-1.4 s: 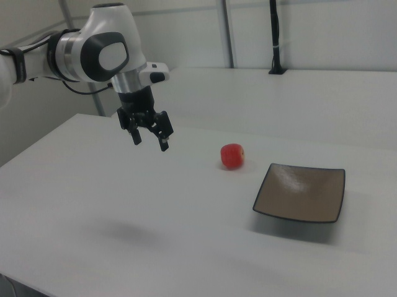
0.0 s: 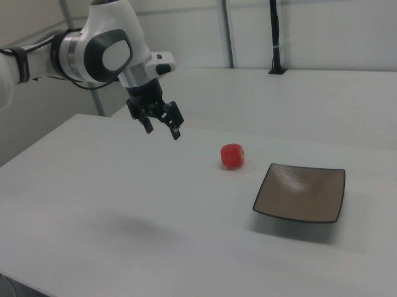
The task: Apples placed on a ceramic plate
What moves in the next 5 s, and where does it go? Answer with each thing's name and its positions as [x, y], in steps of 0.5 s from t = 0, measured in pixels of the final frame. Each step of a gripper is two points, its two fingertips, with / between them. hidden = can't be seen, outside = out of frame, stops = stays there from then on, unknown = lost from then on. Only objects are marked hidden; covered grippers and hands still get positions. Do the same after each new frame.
red apple: [233, 156] [233, 156] [233, 156] [233, 156] [233, 156] [234, 156] [242, 153] [269, 138] [286, 152] [294, 178] [295, 186]
gripper: [177, 138]/[152, 132] [215, 135]/[191, 133] [240, 145]/[216, 146] [244, 145]/[221, 148] [238, 146]/[216, 149] [243, 149]/[221, 153] [245, 152]/[229, 155] [270, 131]/[253, 134] [304, 150]/[285, 152] [307, 172]/[282, 174] [303, 169]/[275, 170]

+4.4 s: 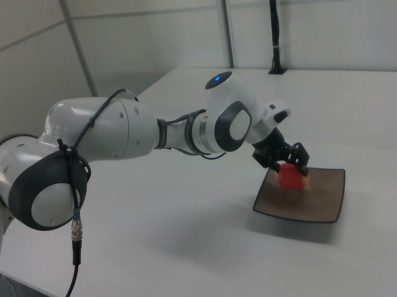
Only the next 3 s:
red apple: [294, 176] [294, 184] [295, 187] stops
gripper: [306, 172]/[285, 174] [307, 169]/[280, 171] [261, 153]/[234, 148] [205, 134]/[180, 124] [176, 144]/[153, 135] [176, 149]/[152, 144] [176, 148]/[151, 143]

